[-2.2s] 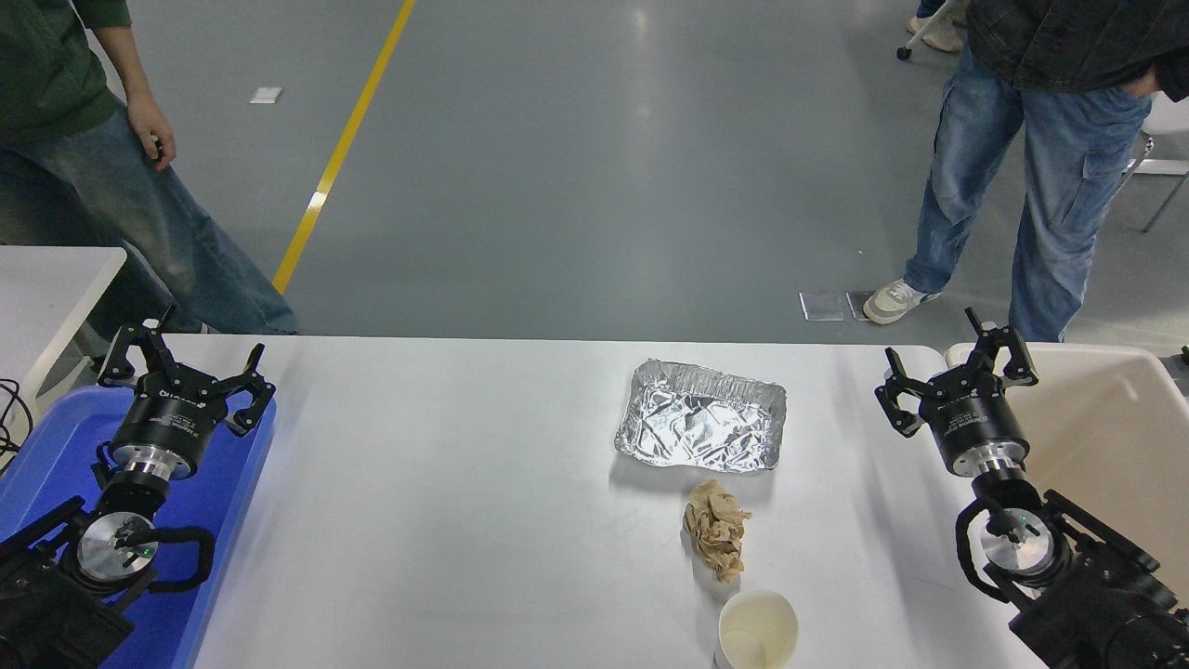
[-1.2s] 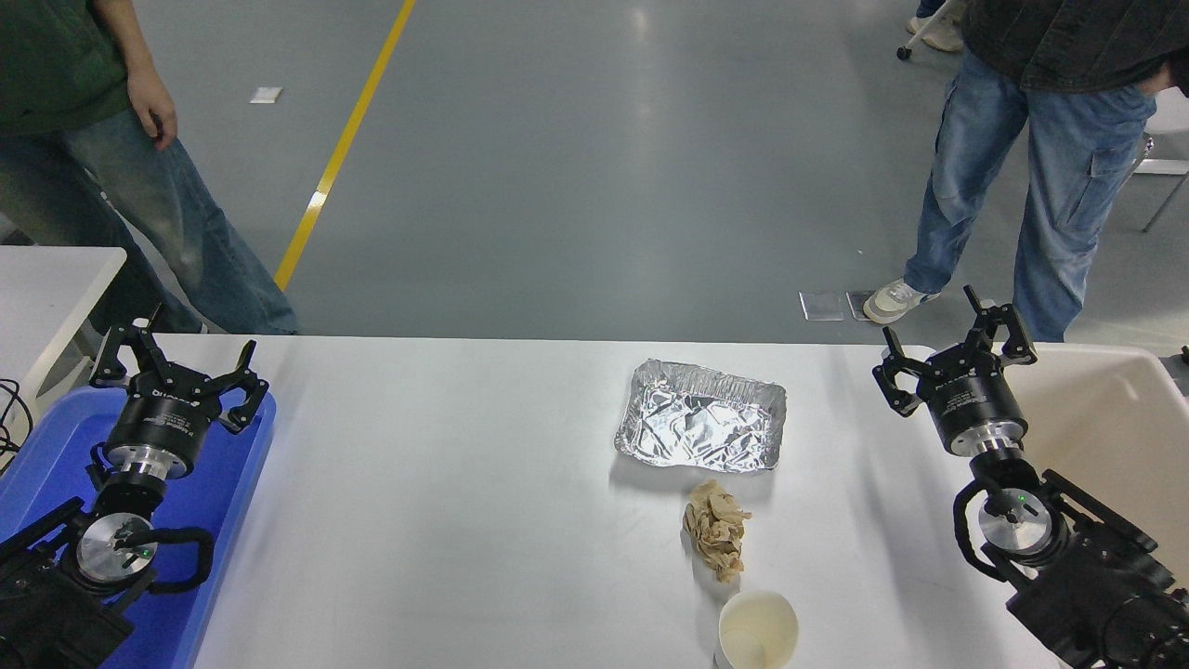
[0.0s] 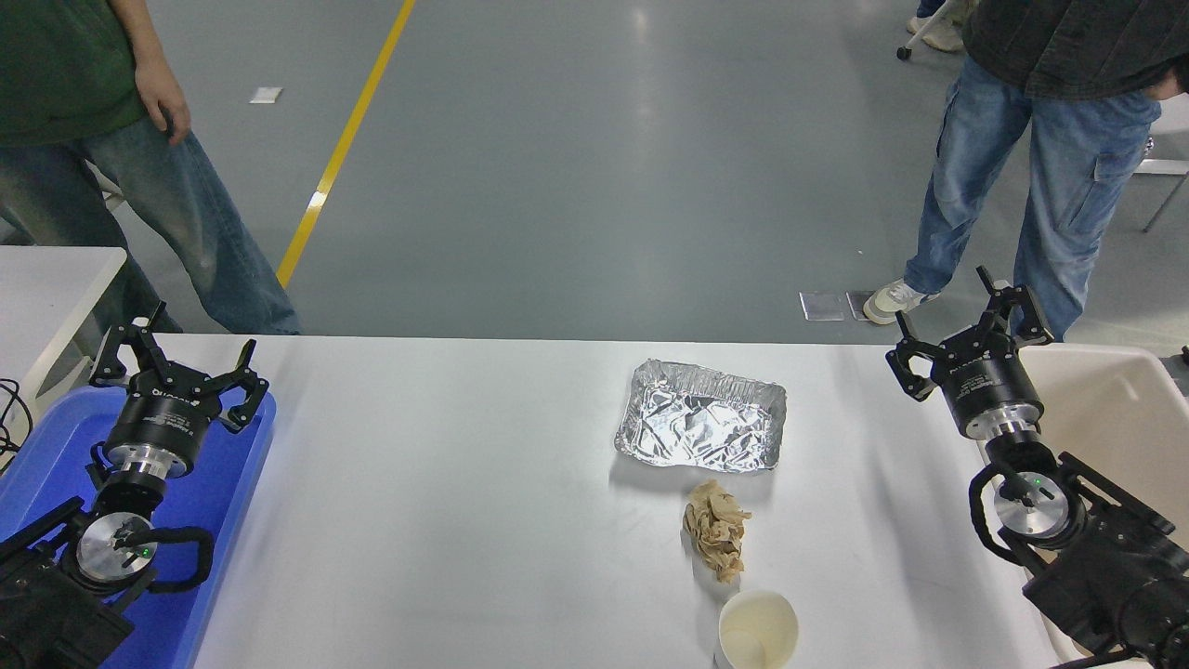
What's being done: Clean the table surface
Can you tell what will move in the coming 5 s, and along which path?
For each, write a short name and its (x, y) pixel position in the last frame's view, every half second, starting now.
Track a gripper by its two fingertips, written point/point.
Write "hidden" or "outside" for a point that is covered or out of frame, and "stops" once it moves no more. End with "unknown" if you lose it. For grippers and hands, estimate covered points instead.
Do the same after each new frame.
robot's right gripper: (985, 265)/(908, 305) (967, 267)/(896, 311) (945, 256)/(882, 307) (890, 224)/(844, 289) (788, 283)/(779, 347) (741, 341)/(755, 396) (726, 412)/(757, 445) (741, 507)/(786, 507) (756, 527)/(800, 517) (770, 552)/(814, 530) (789, 579)/(839, 550)

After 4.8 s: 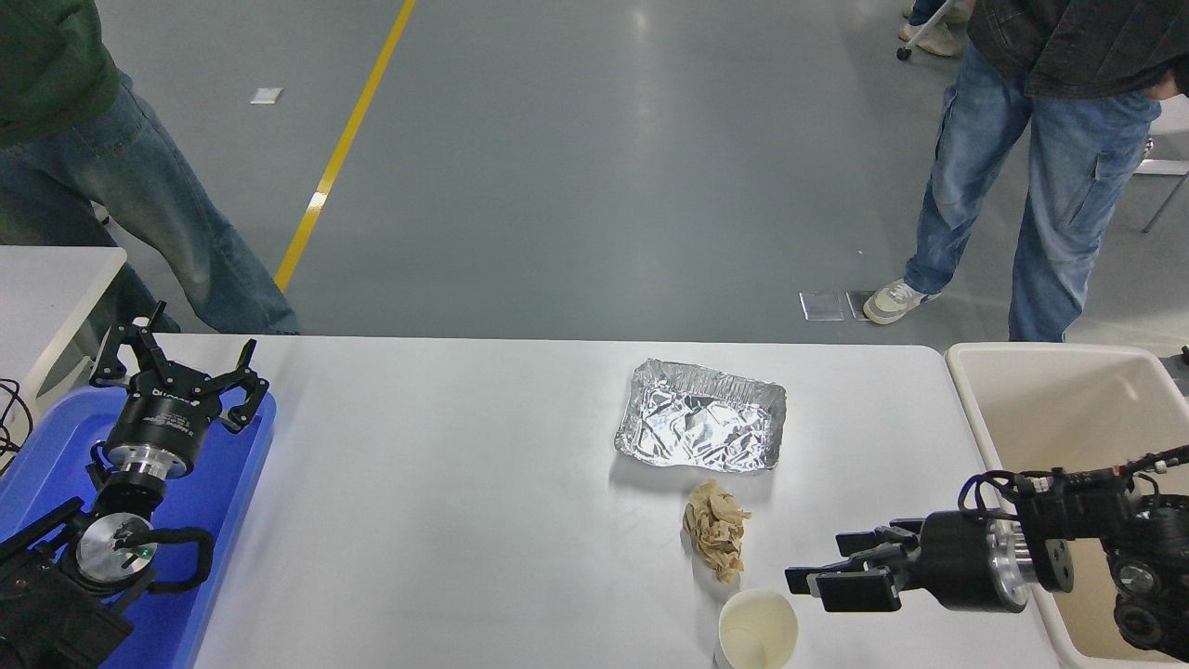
white paper cup: (756, 634) (756, 634) (756, 634) (756, 634) (756, 634) (756, 634) (757, 634) (761, 634) (773, 602) (791, 527) (880, 342)
robot's right gripper: (781, 581)/(825, 548) (789, 615)/(842, 588) (770, 608)/(831, 594) (742, 602)/(801, 580) (761, 630)/(819, 597) (770, 631)/(819, 601) (760, 627)/(787, 610) (770, 620)/(770, 620) (774, 601)/(774, 601) (818, 480)/(818, 480) (899, 341)/(899, 341)

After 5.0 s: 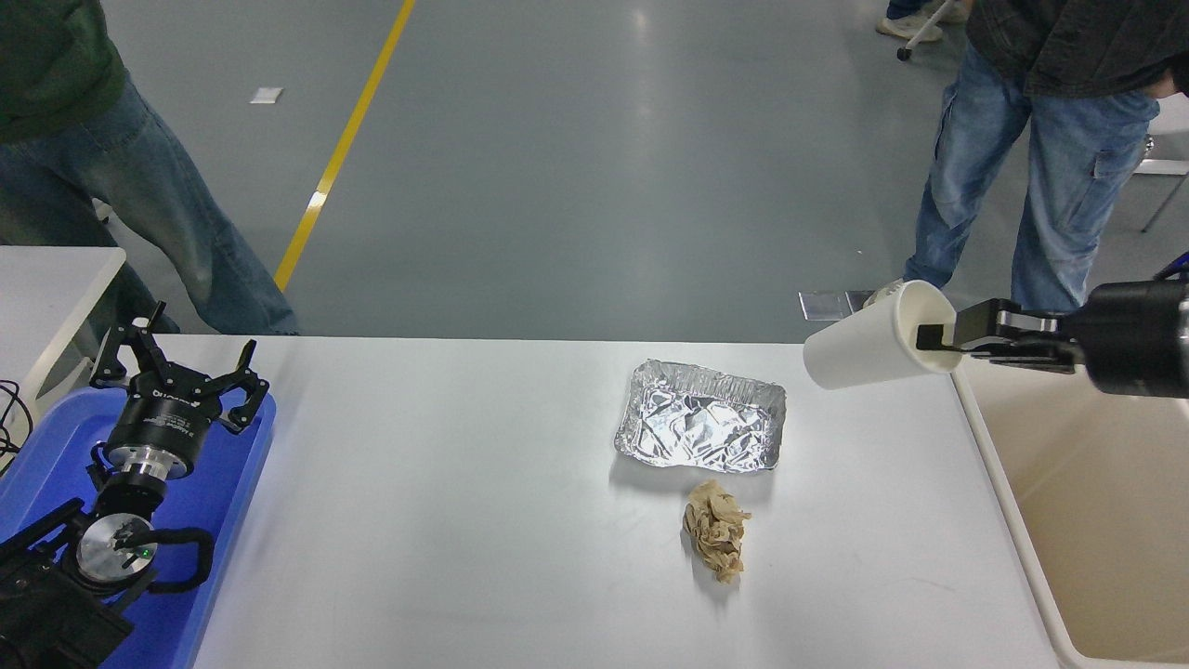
white paper cup: (882, 338) (997, 250) (1063, 282) (1116, 337) (1142, 414) (1151, 459) (1156, 467) hidden hidden hidden hidden
robot's right gripper: (901, 339)/(901, 339) (1029, 256)/(1029, 256) (1098, 292)/(1098, 292) (1152, 361)/(1152, 361) (1181, 441)/(1181, 441) (1181, 480)/(1181, 480) (1182, 455)/outside (1186, 451)/outside outside (1148, 331)/(1088, 388) (1067, 292)/(988, 339)

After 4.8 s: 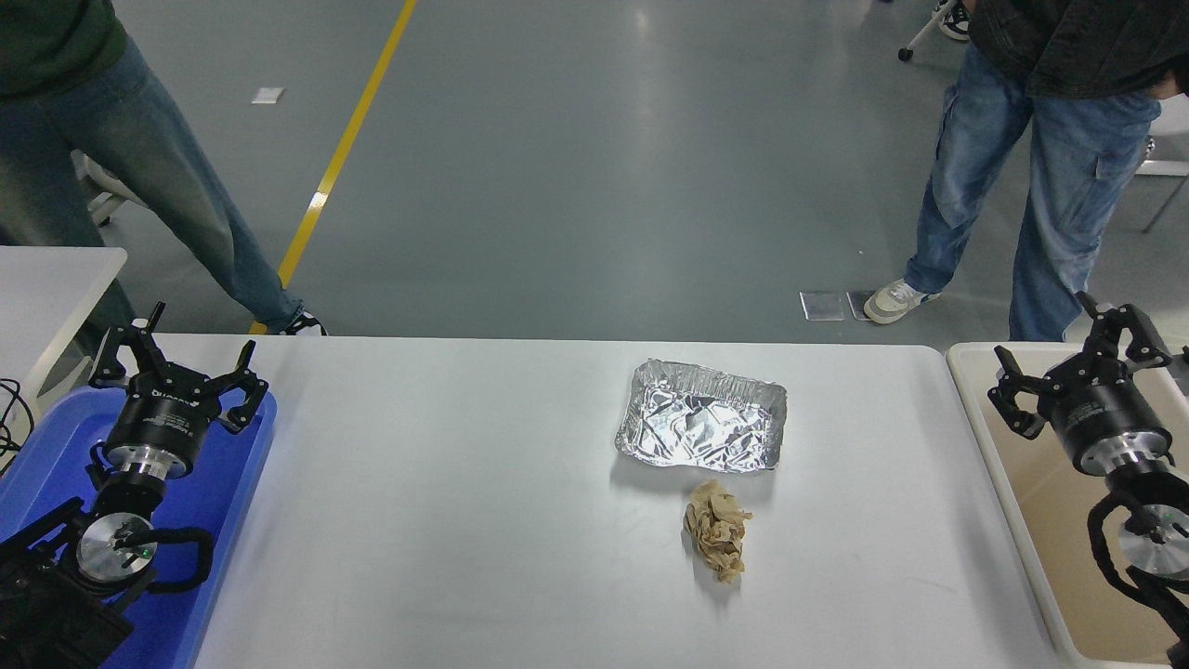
robot's right gripper: (1096, 291)/(1018, 341) (1034, 297)/(957, 344) (1025, 300)/(949, 345) (943, 286)/(896, 349) (847, 305)/(853, 372) (778, 369)/(823, 414) (758, 383)/(819, 404) (726, 403)/(789, 412) (727, 400)/(791, 408) (742, 411)/(806, 419) (750, 421)/(789, 425)

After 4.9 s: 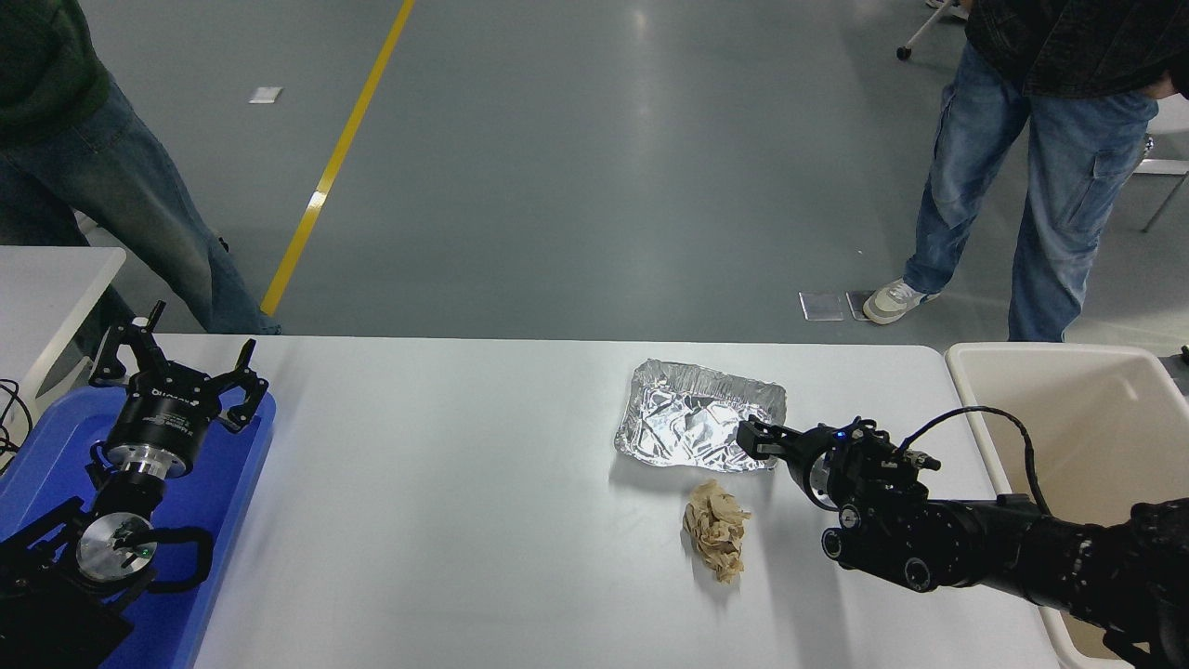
aluminum foil tray: (700, 416) (700, 416) (695, 416) (689, 427) (704, 379) (762, 328) (837, 284) (985, 285) (1116, 351) (1137, 431) (1128, 492)
robot's right gripper: (747, 420)/(797, 425) (752, 427)/(772, 428) (756, 427)/(756, 427) (753, 428)/(753, 428) (766, 387)/(766, 387) (820, 333)/(820, 333) (910, 293)/(910, 293) (1058, 308)/(1058, 308) outside outside outside

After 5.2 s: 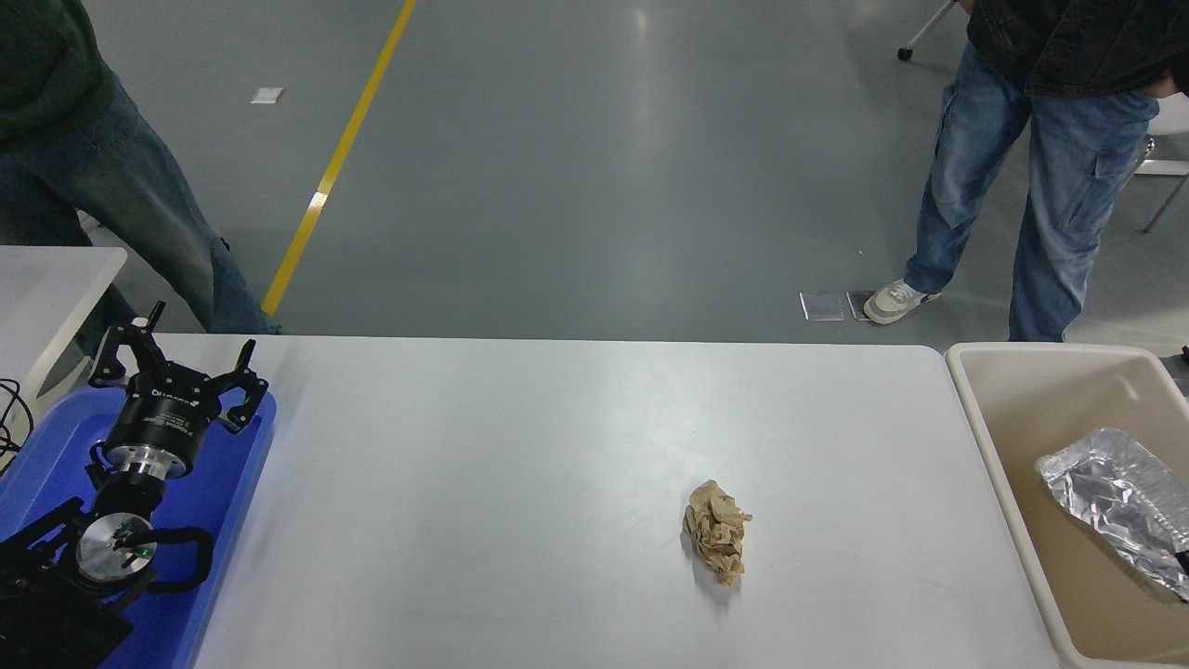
aluminum foil tray: (1122, 509) (1111, 499) (1079, 509) hidden hidden hidden hidden hidden hidden hidden hidden
robot's right gripper: outside (1177, 571)/(1177, 571) (1161, 527)/outside (1180, 523)/outside outside outside (1150, 368)/(1092, 427) (1080, 283)/(1015, 346) (1029, 274)/(955, 328) (986, 303)/(919, 351) (957, 308)/(901, 361)

